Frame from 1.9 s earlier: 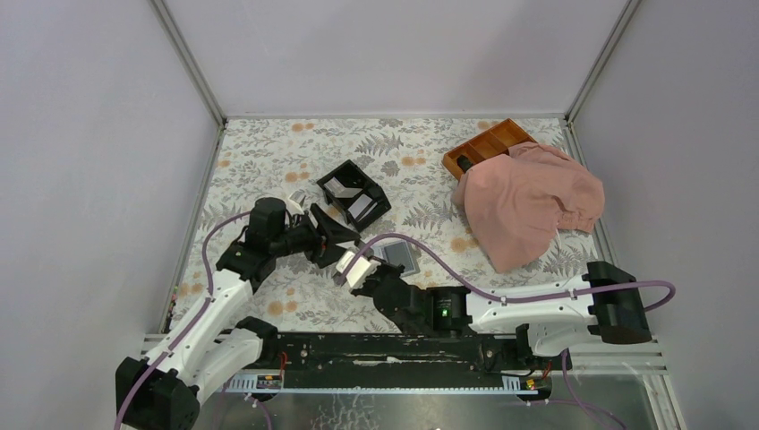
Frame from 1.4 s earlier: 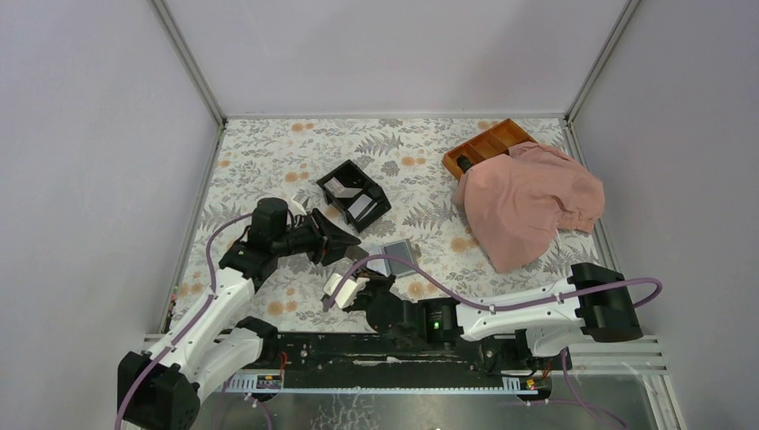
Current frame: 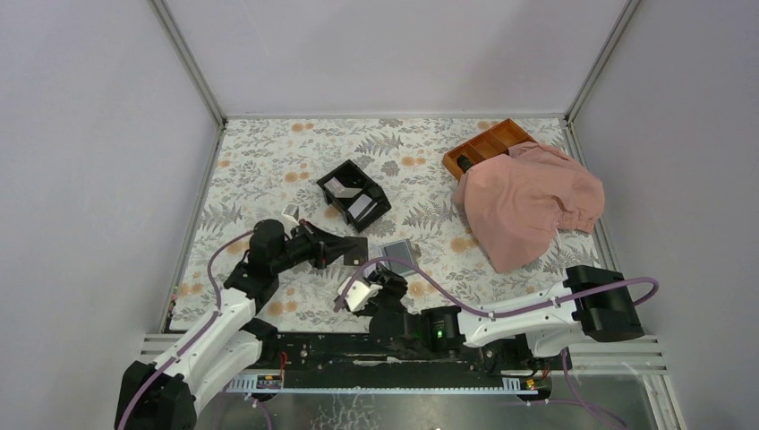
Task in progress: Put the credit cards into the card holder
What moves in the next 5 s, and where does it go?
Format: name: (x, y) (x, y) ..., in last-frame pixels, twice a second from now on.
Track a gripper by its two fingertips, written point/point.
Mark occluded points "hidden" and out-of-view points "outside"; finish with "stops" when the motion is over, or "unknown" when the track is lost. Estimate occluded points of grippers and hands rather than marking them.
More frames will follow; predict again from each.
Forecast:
black credit card: (356, 251) (362, 256) (368, 260) (374, 262) (378, 263) stops
robot's left gripper: (356, 241)/(356, 241) (357, 247)/(357, 247) (366, 249)/(366, 249) (374, 247)/(374, 247) (378, 252)/(378, 252) stops
robot's right gripper: (364, 276)/(376, 262) (394, 245)/(401, 242) (405, 238)/(405, 238) (404, 244)/(404, 244) (406, 246)/(406, 246) stops

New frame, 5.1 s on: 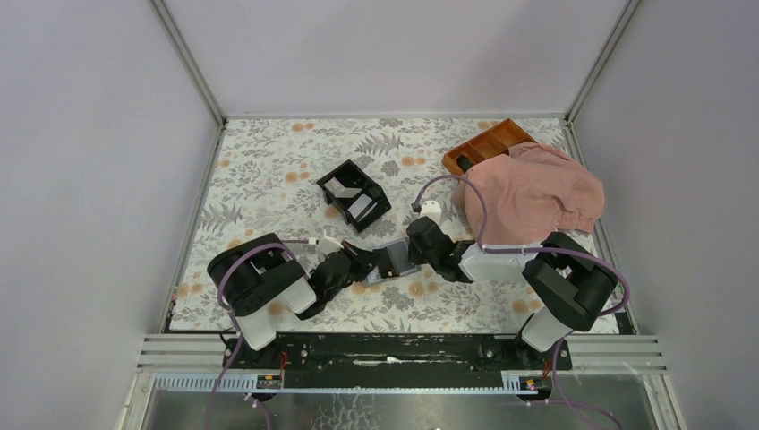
robot's left gripper: (381, 252)/(381, 252) (384, 252)/(384, 252) (381, 249)/(381, 249) (383, 248)/(383, 248) (385, 249)/(388, 245) (383, 250)/(394, 241) (382, 252)/(396, 243) (378, 257)/(393, 248) (374, 259)/(390, 250) stops

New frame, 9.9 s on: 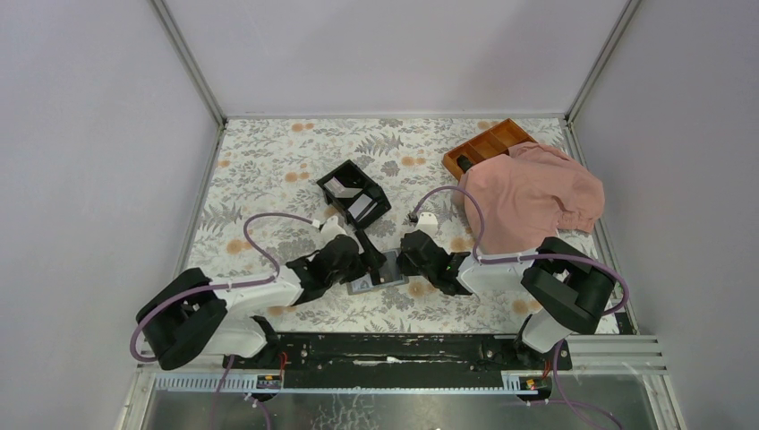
robot's left gripper: (361, 267)/(383, 257) (352, 267)/(361, 262) (355, 271)/(355, 271) (364, 273)/(364, 273) (371, 272)/(371, 272) (374, 271)/(374, 271) (376, 270)/(376, 270) (377, 269)/(377, 269) (371, 254)/(378, 252) (337, 229)/(366, 218) (303, 224)/(323, 202)
robot's right gripper: (399, 259)/(399, 259) (398, 259)/(398, 259) (398, 259)/(398, 259) (397, 259)/(397, 259) (399, 259)/(399, 259) (406, 262)/(406, 262) (405, 262)/(405, 262) (405, 262)/(405, 262) (403, 261)/(413, 259) (388, 226)/(412, 218) (354, 185)/(372, 177)

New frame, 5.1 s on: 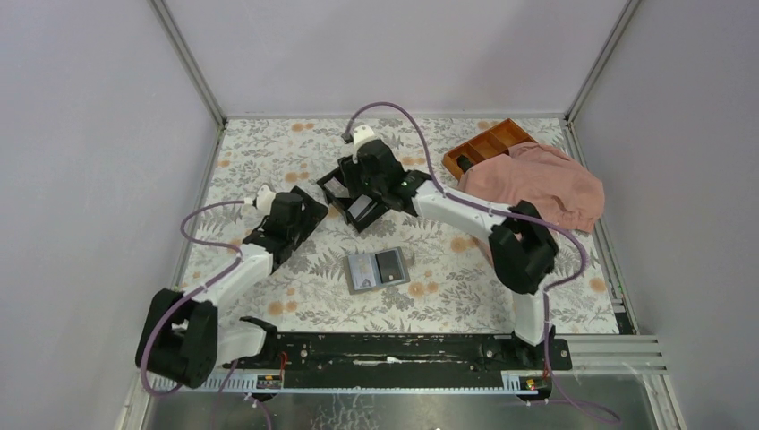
black credit card: hidden hidden hidden hidden hidden hidden hidden (359, 179) (369, 174) (377, 198) (388, 249)
robot's left gripper: (305, 228)/(323, 206) (310, 224)/(325, 203) (317, 222)/(330, 201) (320, 218)/(332, 197) (321, 217)/(333, 197) (321, 217)/(333, 197) (321, 217)/(333, 197) (318, 220)/(332, 199) (311, 213)/(325, 193) (334, 214)/(348, 206) (360, 228)/(372, 230)
robot's right gripper: (346, 181)/(362, 173) (341, 182)/(353, 175) (337, 182)/(348, 176) (338, 183)/(345, 181) (339, 183)/(345, 180) (339, 182)/(342, 181) (339, 180)/(340, 179) (358, 183)/(359, 183) (367, 167)/(367, 167) (380, 188)/(380, 188) (394, 239)/(394, 239)

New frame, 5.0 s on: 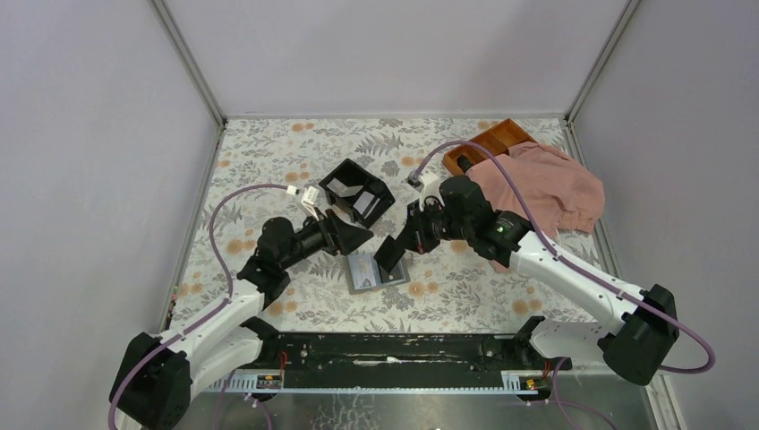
black credit card: (389, 253) (387, 266) (389, 266) (392, 268) (392, 264) (384, 252) (387, 255) stops
robot's left gripper: (362, 229)/(373, 232) (381, 247)/(388, 253) (388, 260)/(390, 264) (392, 265)/(392, 265) (392, 261)/(392, 261) (384, 249)/(384, 249) (386, 251)/(386, 251) (387, 247)/(387, 247) (389, 245)/(389, 245) (384, 246)/(386, 243) (364, 237)/(369, 233)
robot's right gripper: (395, 243)/(395, 243) (393, 254)/(393, 254) (394, 253)/(394, 253) (396, 252)/(397, 251) (398, 241)/(405, 237) (407, 232)/(412, 229) (398, 243)/(405, 240) (393, 244)/(400, 242) (392, 246)/(395, 245) (389, 244)/(389, 244) (397, 244)/(397, 244)

